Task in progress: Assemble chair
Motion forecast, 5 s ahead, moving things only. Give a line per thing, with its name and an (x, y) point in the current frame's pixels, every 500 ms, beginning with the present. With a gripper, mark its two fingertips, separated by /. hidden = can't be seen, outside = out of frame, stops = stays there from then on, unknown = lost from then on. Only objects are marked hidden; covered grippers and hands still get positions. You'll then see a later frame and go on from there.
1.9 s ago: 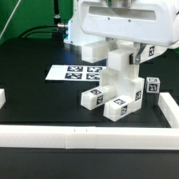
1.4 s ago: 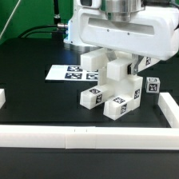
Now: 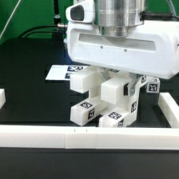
white chair assembly with marker tags: (115, 93) (119, 91) (120, 91) (119, 91) (117, 93) (117, 93) (120, 91) stops
gripper: (112, 90)/(126, 93) (114, 93)/(128, 96) (106, 91)/(137, 99) (105, 91)/(137, 99) (105, 99)/(137, 107) (98, 99)/(130, 107) (73, 84)/(111, 87) (66, 83)/(105, 84) (53, 71)/(92, 69) (43, 62)/(79, 57) (41, 59)/(75, 53)

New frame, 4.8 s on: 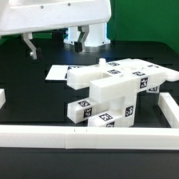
gripper: (41, 58)/(75, 52) (40, 58)/(71, 53) (48, 60)/(77, 56) (68, 62)/(95, 59) (89, 64)/(116, 61) (95, 65)/(122, 61) (109, 66)/(137, 63) (112, 65)/(139, 62) (120, 66)/(147, 64) (149, 66)/(176, 64) (145, 68)/(171, 67)

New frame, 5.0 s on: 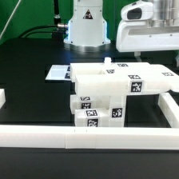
gripper: (145, 68)/(171, 67) (142, 69)/(169, 68) (141, 72)/(168, 71) (142, 74)/(169, 74) (144, 76)/(170, 75) (142, 79)/(169, 79) (142, 79)/(168, 79) (138, 80)/(165, 79) (135, 80)/(162, 79) (142, 75)/(169, 74) (147, 76)/(172, 75)

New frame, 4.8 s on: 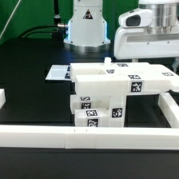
gripper: (142, 75)/(169, 74) (149, 77)/(174, 76) (148, 78)/(174, 77) (144, 81)/(169, 80) (143, 82)/(168, 81) (143, 82)/(168, 81) (141, 83)/(167, 82) (141, 89)/(166, 88) (140, 89)/(166, 88) (138, 92)/(164, 91) (137, 92)/(164, 92)

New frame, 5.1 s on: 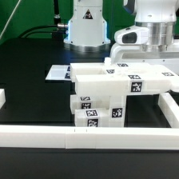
gripper: (137, 92)/(164, 92) (141, 92)/(160, 92) (150, 92)/(150, 92) (150, 92)/(150, 92) (140, 87)/(159, 85) (137, 87)/(162, 84) (142, 83)/(167, 80) (143, 83)/(168, 80) (148, 83)/(171, 79) (144, 80)/(167, 77) (143, 81)/(166, 77)

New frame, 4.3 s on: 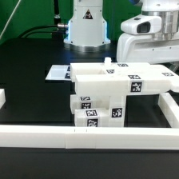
small white cube nut: hidden hidden hidden hidden hidden hidden hidden (156, 54) (157, 52) (143, 43) (135, 47)
gripper: (146, 82)/(169, 79) (143, 80)/(166, 77) (141, 81)/(163, 78) (137, 82)/(159, 79) (142, 82)/(152, 81) (142, 82)/(152, 81) (144, 80)/(153, 78) (148, 57)/(158, 56) (148, 53)/(159, 51) (132, 45)/(144, 43) (125, 47)/(136, 45)

